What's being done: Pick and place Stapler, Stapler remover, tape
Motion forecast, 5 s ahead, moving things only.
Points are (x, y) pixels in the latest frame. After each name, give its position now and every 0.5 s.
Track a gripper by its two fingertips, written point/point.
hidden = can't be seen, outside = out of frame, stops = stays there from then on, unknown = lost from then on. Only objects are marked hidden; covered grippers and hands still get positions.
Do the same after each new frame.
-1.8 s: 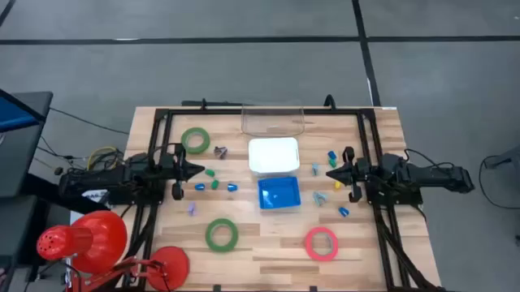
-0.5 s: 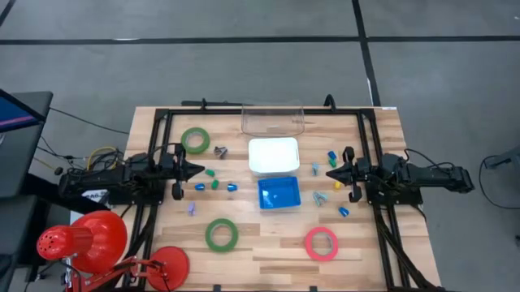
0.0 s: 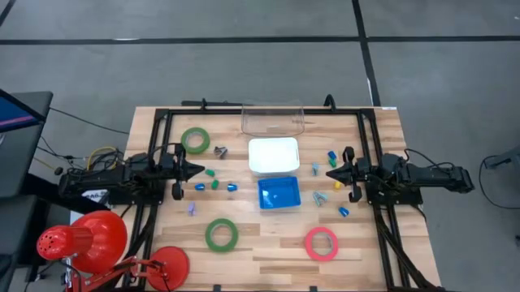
robot's right gripper: (326, 173)/(326, 173) (326, 173)/(326, 173) (326, 173)/(326, 173) (327, 172)/(327, 172) (328, 171)/(328, 171) (335, 165)/(335, 165) (348, 156)/(348, 156) (368, 141)/(368, 141) (384, 130)/(384, 130) (385, 118)/(385, 118) (394, 103)/(394, 103)

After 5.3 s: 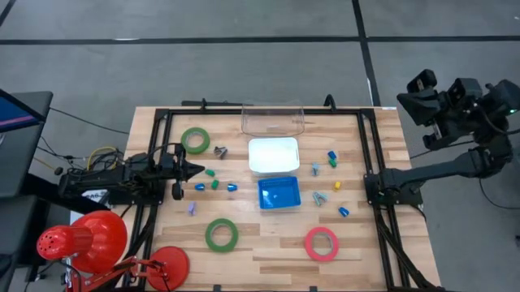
robot's right gripper: (397, 97)/(397, 97) (391, 97)/(391, 97) (380, 109)/(380, 109) (374, 120)/(374, 120) (372, 127)/(372, 127) (359, 140)/(359, 140) (348, 155)/(348, 155) (341, 166)/(342, 163) (332, 173)/(334, 166) (326, 175)/(327, 163) (328, 172)/(326, 160)

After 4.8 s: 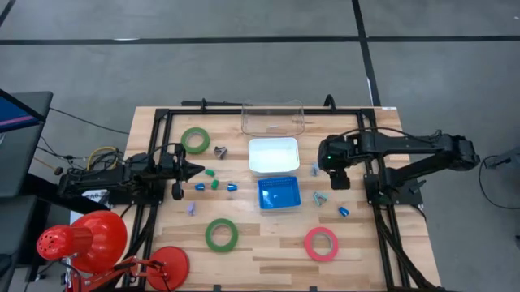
grey staple remover: (315, 169) (315, 169) (315, 169) (315, 169) hidden hidden hidden hidden hidden hidden (304, 153)
robot's right gripper: (328, 172)/(326, 160) (324, 172)/(323, 160) (325, 169)/(323, 157) (324, 172)/(321, 161) (320, 171)/(318, 163) (320, 168)/(318, 163) (320, 167)/(319, 163) (319, 166)/(319, 166) (319, 166)/(319, 166) (322, 159)/(322, 159) (310, 148)/(310, 148)

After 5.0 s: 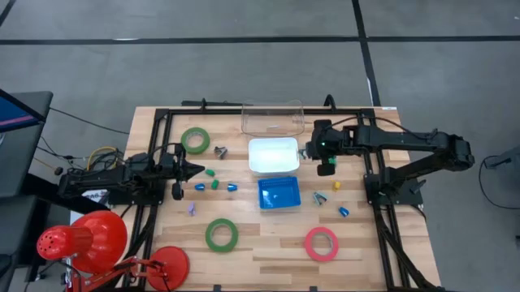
grey staple remover: (304, 153) (289, 149) (274, 147) (270, 154) (272, 161) (274, 157) (272, 152) (272, 152) stops
robot's right gripper: (310, 148)/(310, 148) (296, 146)/(296, 146) (281, 144)/(281, 144) (273, 149)/(273, 149) (282, 159)/(282, 159) (281, 153)/(281, 153) (281, 149)/(281, 149) (279, 148)/(279, 148) (278, 153)/(278, 153) stops

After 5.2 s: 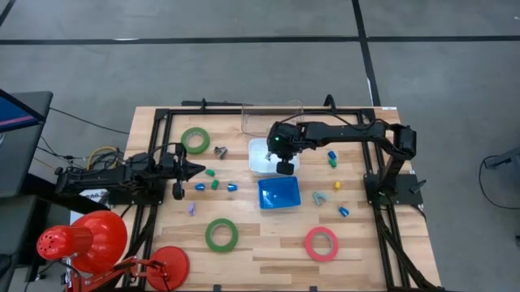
robot's right gripper: (277, 154)/(277, 154) (275, 153)/(275, 153) (275, 153)/(275, 153) (275, 153)/(275, 153) (275, 153)/(275, 153) (275, 155)/(275, 150) (281, 152)/(282, 144) (305, 162)/(306, 153) (316, 185)/(317, 177) (318, 193)/(319, 185) (329, 200)/(330, 192)

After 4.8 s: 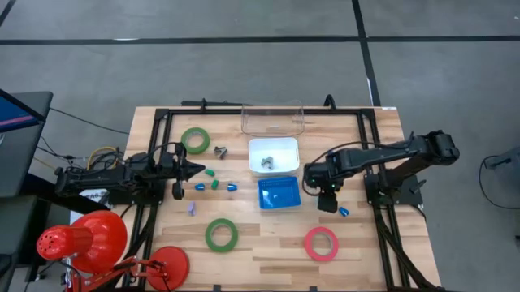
teal staple remover: (320, 198) (320, 198) hidden hidden hidden hidden (314, 196) (307, 190) (295, 169) (287, 152) (283, 156)
robot's right gripper: (324, 199)/(325, 191) (329, 199)/(332, 192) (322, 198)/(325, 191) (324, 199)/(326, 194) (325, 197)/(326, 196) (325, 197)/(325, 197) (320, 195)/(320, 195) (313, 189)/(313, 189) (300, 167)/(300, 167) (291, 150)/(291, 150) (286, 155)/(286, 155)

